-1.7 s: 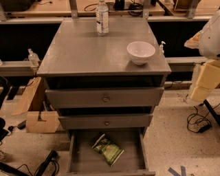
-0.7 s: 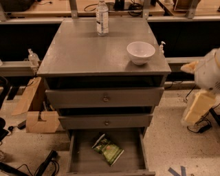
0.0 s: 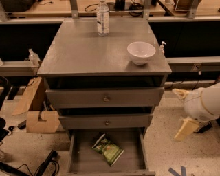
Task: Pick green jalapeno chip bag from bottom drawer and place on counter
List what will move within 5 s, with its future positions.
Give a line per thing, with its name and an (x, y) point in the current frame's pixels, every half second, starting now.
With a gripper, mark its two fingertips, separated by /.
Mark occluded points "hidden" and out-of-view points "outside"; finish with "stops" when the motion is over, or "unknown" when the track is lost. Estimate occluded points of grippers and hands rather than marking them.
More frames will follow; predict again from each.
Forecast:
robot gripper with tan fingers: (173, 90)/(176, 139) (169, 94)/(170, 141) (163, 98)/(162, 142) (157, 102)/(152, 142) (152, 107)/(143, 143) (148, 112)/(135, 145) (144, 115)/(131, 146) (138, 119)/(126, 149) (130, 126)/(119, 154) (123, 131)/(115, 157) (118, 135)/(110, 158)

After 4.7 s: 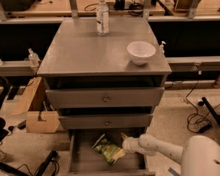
green jalapeno chip bag: (108, 150) (108, 150) (108, 150) (107, 150) (105, 150) (105, 150) (104, 150) (104, 151) (104, 151) (106, 141) (105, 134)
robot gripper with tan fingers: (121, 133)/(113, 158) (117, 136)/(109, 159) (113, 138)/(105, 159) (108, 141)/(102, 158) (106, 143)/(102, 153) (106, 144)/(102, 153) (106, 145)/(102, 153) (106, 145)/(102, 153) (106, 146)/(102, 154) (106, 136)/(103, 142) (105, 129)/(103, 135)

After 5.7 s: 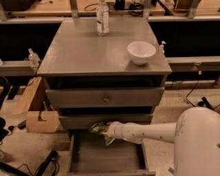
green jalapeno chip bag: (103, 131) (101, 132) (94, 135) (92, 136) (93, 133) (95, 126) (94, 125) (89, 120) (86, 120) (84, 123) (81, 126)
robot gripper with tan fingers: (104, 125)/(101, 132) (102, 126)/(99, 133) (95, 129)/(92, 137) (92, 130)/(89, 138) (94, 127)/(91, 135) (96, 121)/(93, 128) (95, 120)/(92, 128) (90, 115)/(87, 123) (87, 114)/(84, 123) (85, 117)/(81, 126) (83, 119)/(79, 129)

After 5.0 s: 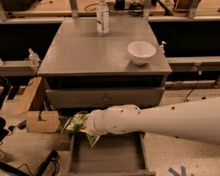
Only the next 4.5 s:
green jalapeno chip bag: (81, 126) (76, 103) (71, 81) (85, 62) (99, 44) (96, 40) (92, 35) (84, 31) (82, 28) (80, 24)
robot gripper with tan fingers: (83, 119)/(79, 129) (78, 96)/(74, 107) (74, 73)/(69, 85) (88, 55)/(83, 66) (103, 37)/(96, 48) (100, 32)/(93, 43) (96, 28)/(90, 38) (87, 23)/(82, 34) (86, 20)/(80, 30) (84, 17)/(78, 27)

